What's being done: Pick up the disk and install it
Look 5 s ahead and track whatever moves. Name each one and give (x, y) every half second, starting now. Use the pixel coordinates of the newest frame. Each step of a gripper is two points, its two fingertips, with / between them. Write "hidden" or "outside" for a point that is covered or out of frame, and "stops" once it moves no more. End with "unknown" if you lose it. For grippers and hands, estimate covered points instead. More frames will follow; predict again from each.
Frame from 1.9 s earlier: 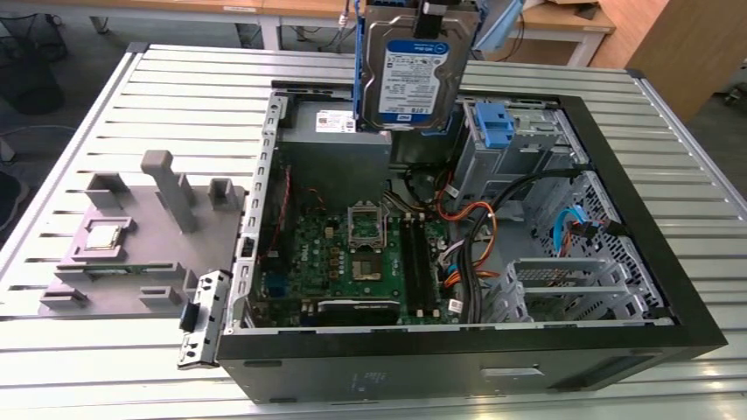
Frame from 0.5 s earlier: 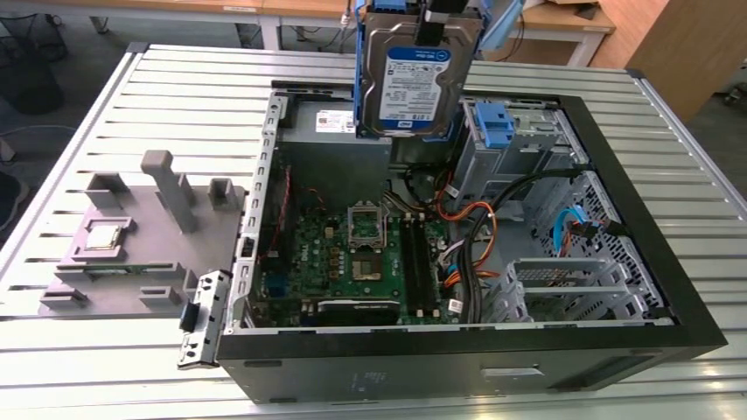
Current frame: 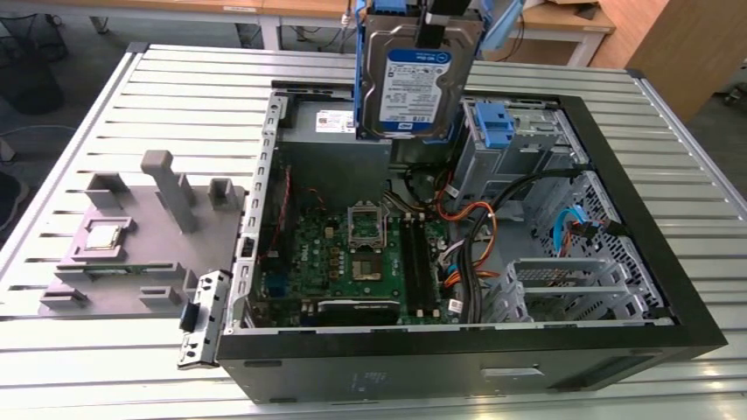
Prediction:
hard disk in blue caddy: (414, 76) (415, 78) (416, 81) (417, 84) (417, 88) (417, 91) (418, 95) (420, 99) (421, 104) (422, 109) (423, 113)
gripper: (415, 31)/(419, 47) (416, 32)/(419, 49) (416, 35)/(420, 52) (417, 38)/(421, 56) (418, 42)/(422, 60) (419, 46)/(423, 64) (420, 49)/(424, 68) (421, 53)/(424, 72) (421, 57)/(425, 77) (422, 62)/(427, 81) (423, 66)/(427, 86)

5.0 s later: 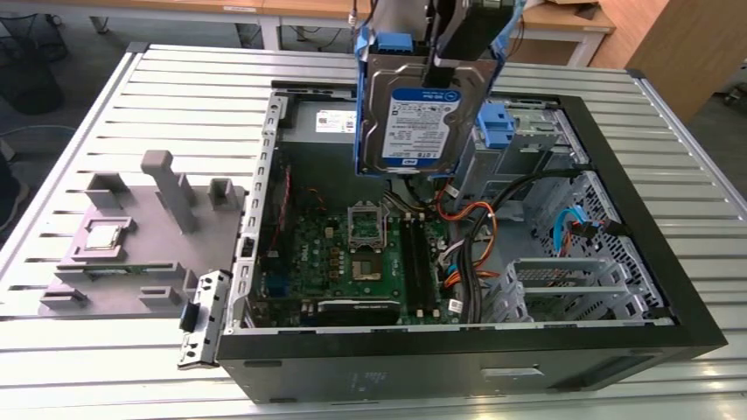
hard disk in blue caddy: (423, 113) (423, 117) (424, 121) (424, 125) (425, 129) (426, 133) (426, 136) (427, 139) (427, 142) stops
gripper: (423, 66)/(427, 86) (424, 71)/(428, 91) (425, 75)/(430, 96) (426, 80)/(431, 101) (427, 84)/(432, 105) (428, 87)/(433, 109) (429, 90)/(433, 113) (430, 93)/(434, 116) (430, 96)/(435, 119) stops

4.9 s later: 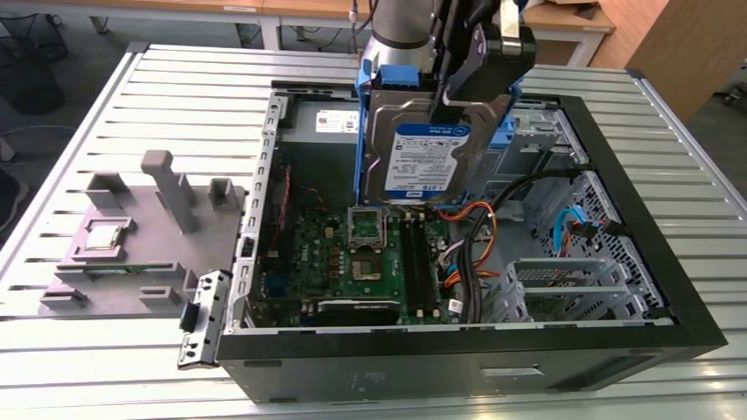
hard disk in blue caddy: (428, 146) (428, 147) (429, 149) (430, 152) (431, 155) (432, 158) (432, 161) (433, 164) (434, 167) (434, 169) (435, 173)
gripper: (431, 99)/(436, 122) (431, 100)/(436, 124) (432, 102)/(437, 125) (433, 104)/(438, 128) (433, 108)/(438, 132) (434, 111)/(439, 136) (435, 114)/(440, 139) (436, 116)/(441, 141) (436, 118)/(441, 143) (437, 121)/(442, 147) (438, 125)/(443, 151)

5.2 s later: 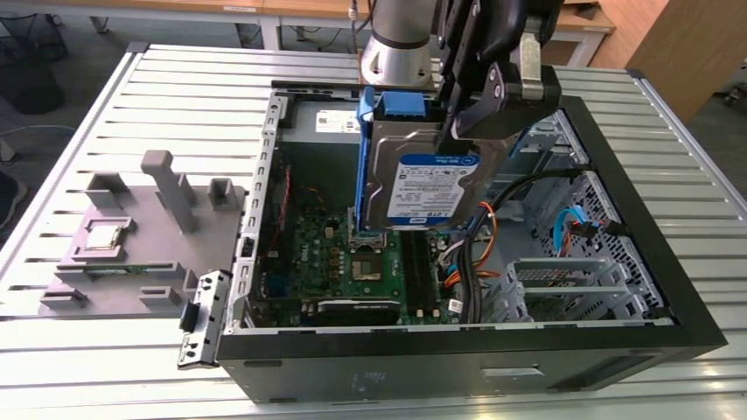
hard disk in blue caddy: (435, 174) (436, 176) (437, 177) (438, 177) (442, 178) (448, 178) (454, 179) (462, 179) (469, 179) (477, 180) (481, 180)
gripper: (438, 125)/(444, 152) (438, 127)/(444, 154) (439, 129)/(444, 156) (439, 129)/(445, 156) (443, 129)/(449, 156) (447, 129)/(453, 156) (456, 129)/(462, 155) (464, 129)/(471, 155) (470, 129)/(478, 155) (481, 128)/(488, 155) (487, 128)/(495, 154)

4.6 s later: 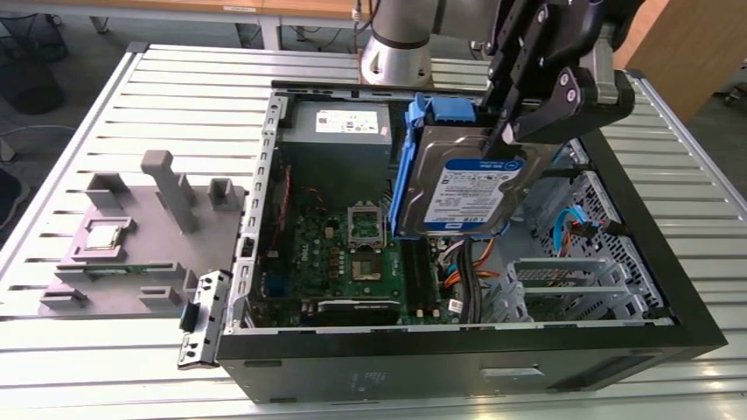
hard disk in blue caddy: (479, 180) (482, 180) (485, 180) (488, 180) (490, 182) (491, 185) (493, 189) (494, 194) (495, 199) (496, 205) (500, 208)
gripper: (482, 128)/(490, 155) (488, 128)/(496, 154) (491, 128)/(499, 154) (491, 129)/(499, 155) (492, 131)/(500, 158) (493, 134)/(501, 160) (495, 138)/(503, 165) (497, 143)/(505, 171) (499, 150)/(508, 179) (501, 157)/(511, 186) (502, 157)/(511, 187)

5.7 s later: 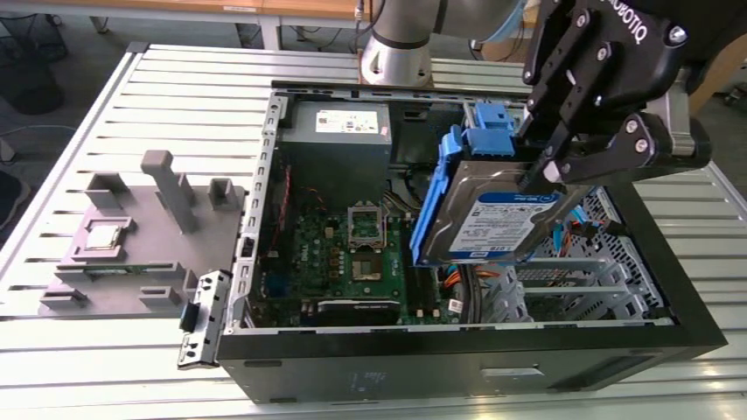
hard disk in blue caddy: (511, 209) (528, 210) (547, 210) (567, 211) (574, 215) (581, 220) (589, 223) (605, 226) (620, 227) (633, 229) (638, 231)
gripper: (514, 157)/(523, 186) (536, 157)/(547, 186) (556, 156)/(568, 185) (577, 156)/(590, 185) (589, 159)/(603, 189) (597, 166)/(612, 196) (608, 169)/(623, 199) (623, 171)/(639, 201) (639, 172)/(657, 202) (656, 173)/(674, 203) (671, 174)/(690, 203)

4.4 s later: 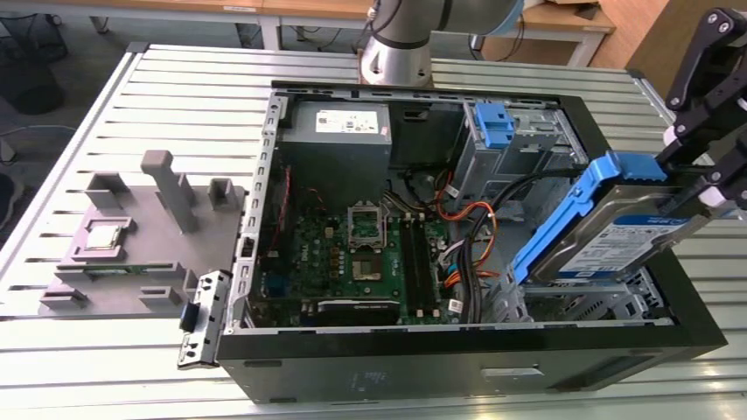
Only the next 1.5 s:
hard disk in blue caddy: (631, 229) (637, 231) (643, 233) (649, 236)
gripper: (652, 173)/(671, 203) (668, 174)/(688, 203) (675, 176)/(694, 205) (672, 180)/(691, 209)

